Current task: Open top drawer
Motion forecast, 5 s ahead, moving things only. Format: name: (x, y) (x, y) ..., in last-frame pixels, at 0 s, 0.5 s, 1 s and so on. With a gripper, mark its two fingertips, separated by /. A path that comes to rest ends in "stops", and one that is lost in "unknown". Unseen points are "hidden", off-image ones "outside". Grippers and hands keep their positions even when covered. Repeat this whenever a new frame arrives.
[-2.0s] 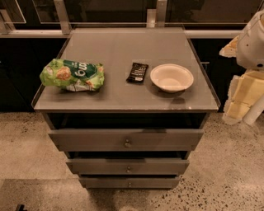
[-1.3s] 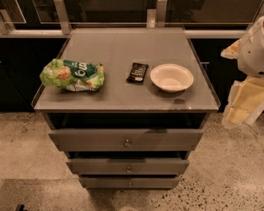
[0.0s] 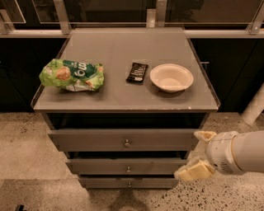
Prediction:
robot gripper: (195, 134)/(175, 176) (188, 141)/(181, 156) (184, 141)/(181, 146) (180, 137)/(177, 141) (177, 133)/(174, 136) (171, 127)/(169, 130) (167, 124)/(165, 127) (164, 121)/(162, 124) (162, 117)/(160, 121) (159, 114)/(158, 117) (159, 115)/(158, 117)

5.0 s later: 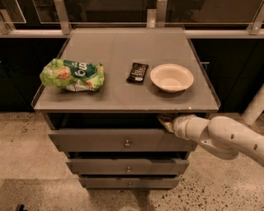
gray top drawer: (126, 133) (126, 134) (126, 135) (126, 137) (126, 138) (126, 140) (125, 142) (125, 144) (125, 145) (125, 148) (125, 150)
robot gripper: (159, 115)/(158, 117) (160, 115)/(158, 119) (160, 117)/(158, 121) (161, 120)/(159, 123) (161, 125)/(159, 128) (161, 129)/(160, 132) (162, 131)/(161, 135) (162, 136)/(160, 139) (162, 138)/(160, 141) (161, 143)/(160, 147) (160, 147)/(159, 151)

